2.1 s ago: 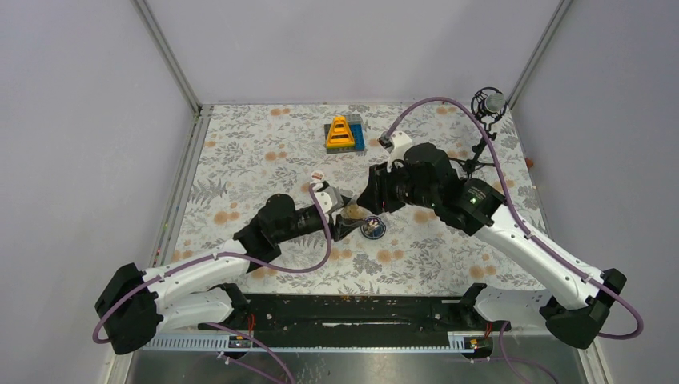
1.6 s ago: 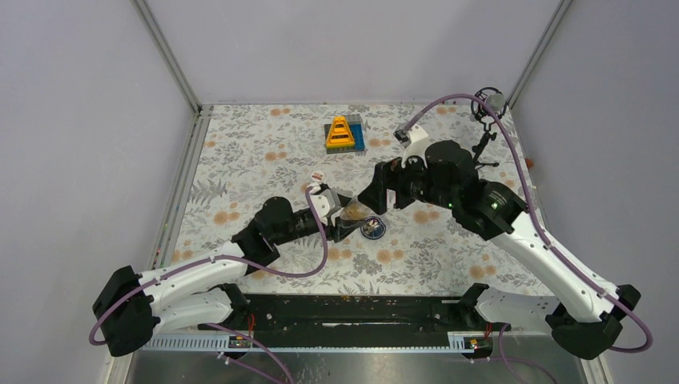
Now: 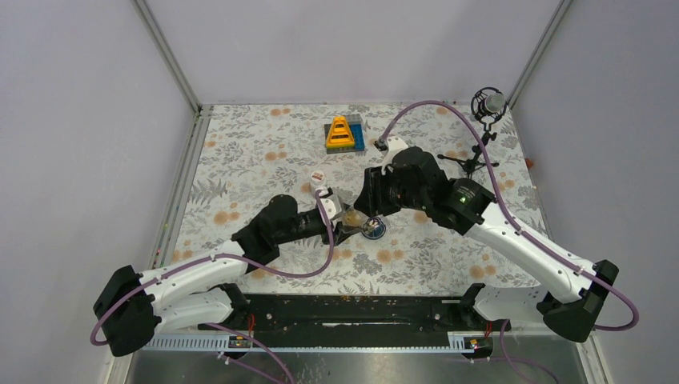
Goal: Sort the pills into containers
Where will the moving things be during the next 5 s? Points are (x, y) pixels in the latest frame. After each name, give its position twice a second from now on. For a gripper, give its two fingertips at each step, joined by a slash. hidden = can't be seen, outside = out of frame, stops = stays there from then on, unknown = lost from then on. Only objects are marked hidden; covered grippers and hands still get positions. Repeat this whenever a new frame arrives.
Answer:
amber pill bottle: (354, 219) (354, 217) (345, 213) (326, 211) (316, 210) stops
robot's left gripper: (356, 211)/(362, 227) (359, 207)/(366, 223) (344, 190)/(363, 217) (255, 196)/(289, 192) (243, 206)/(275, 196) (264, 208)/(293, 202) (320, 227)/(335, 226) (346, 237)/(356, 234) (359, 233)/(364, 230) stops
robot's right gripper: (356, 204)/(368, 200) (345, 209)/(368, 200) (345, 203)/(359, 198) (318, 203)/(332, 196) (306, 208)/(322, 198) (314, 199)/(337, 186) (386, 197)/(405, 193) (387, 204)/(399, 202) (383, 206)/(395, 204) (381, 208)/(390, 207) (381, 210)/(389, 208)

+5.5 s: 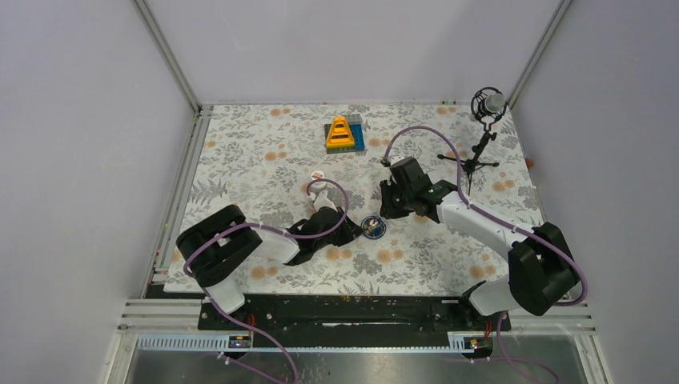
robot's left gripper: (361, 230)/(363, 230) (363, 229)/(364, 229) (363, 229)/(365, 228) (360, 228)/(361, 228) (352, 232)/(352, 231) (352, 230)/(355, 228) (356, 231)/(363, 228) (361, 231)/(364, 229) (361, 230)/(363, 229) (341, 210)/(363, 205) (282, 194)/(311, 191)
robot's right gripper: (382, 213)/(384, 213) (378, 217)/(381, 216) (372, 223)/(379, 222) (367, 225)/(380, 223) (360, 229)/(377, 226) (364, 227)/(377, 226) (373, 221)/(391, 220) (374, 227)/(390, 225) (375, 227)/(388, 226) (383, 203)/(402, 203) (456, 185)/(493, 190)

